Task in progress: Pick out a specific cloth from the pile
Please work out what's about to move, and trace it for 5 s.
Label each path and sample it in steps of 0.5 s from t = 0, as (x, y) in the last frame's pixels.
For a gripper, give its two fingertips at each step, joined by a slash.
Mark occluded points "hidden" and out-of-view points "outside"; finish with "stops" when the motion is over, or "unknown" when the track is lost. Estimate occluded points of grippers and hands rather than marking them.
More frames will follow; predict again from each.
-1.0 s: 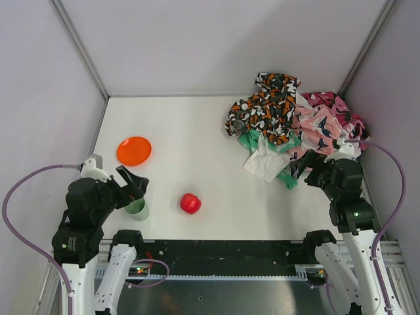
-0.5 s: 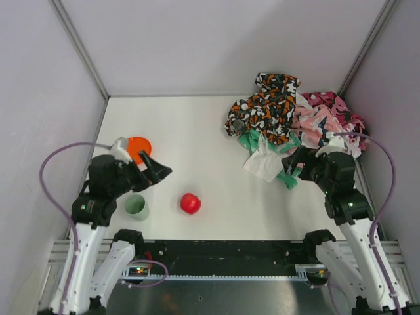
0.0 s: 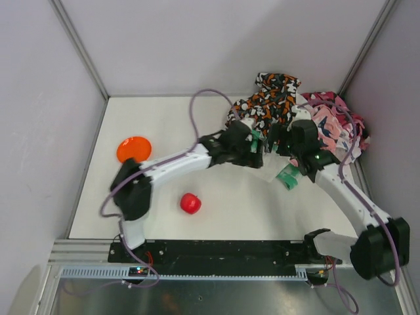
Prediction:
white cloth: (266, 161) (266, 163) (268, 163) (267, 162) (264, 164) (257, 163) (239, 148) (213, 131) (154, 152) (138, 139) (182, 120)
green tie-dye cloth: (273, 153) (275, 155) (275, 161) (275, 167) (275, 172) (273, 174) (264, 171) (264, 171) (265, 178) stops
orange and black camouflage cloth: (267, 109) (267, 109) (264, 110) (262, 112) (261, 112) (262, 112) (269, 114) (274, 115) (268, 123) stops
light pink patterned cloth: (316, 133) (313, 144) (310, 149) (308, 153) (310, 153) (314, 151) (317, 155) stops
red apple: (190, 203) (190, 203) (190, 203) (190, 203) (190, 203) (190, 203) (190, 203) (190, 203) hidden (137, 215) (127, 208)
pale green cup: hidden (136, 207) (136, 207) (136, 207) (136, 207) (136, 207) (136, 207) (136, 207) (136, 207) hidden (70, 202)
left gripper: (260, 144)/(260, 165) (281, 148)/(276, 167) (271, 161)/(267, 164) (266, 156)/(263, 160) (264, 157)/(261, 161) (253, 154)/(250, 159) (218, 141)/(216, 146) (163, 103)/(163, 108) (98, 59)/(101, 63) (135, 34)/(138, 40) (156, 27)/(158, 32)
right gripper: (271, 127)/(268, 151) (295, 123)/(287, 147) (297, 123)/(290, 145) (295, 123)/(289, 146) (285, 129)/(280, 152) (279, 136)/(277, 157) (299, 143)/(303, 156) (311, 144)/(314, 155) (315, 144)/(318, 155) stops

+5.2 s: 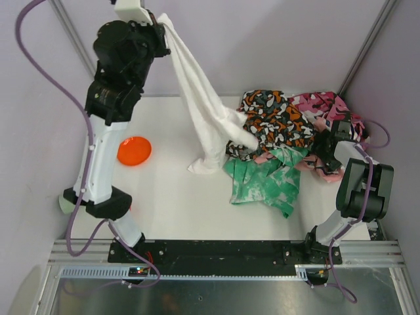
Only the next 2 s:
white cloth: (207, 112) (177, 126) (180, 146) (186, 151) (190, 149)
red apple: (121, 204) (123, 194) (136, 193) (132, 199) (126, 202)
pale green cup: (70, 202) (72, 196) (74, 189) (81, 177) (88, 167)
left gripper: (162, 25)/(164, 30) (159, 54)/(161, 59) (185, 98)/(187, 109) (178, 118)/(189, 137) (149, 120)/(171, 136)
right gripper: (316, 144)/(318, 155) (316, 144)/(318, 155) (316, 141)/(320, 153) (311, 142)/(319, 154) (303, 151)/(315, 161)

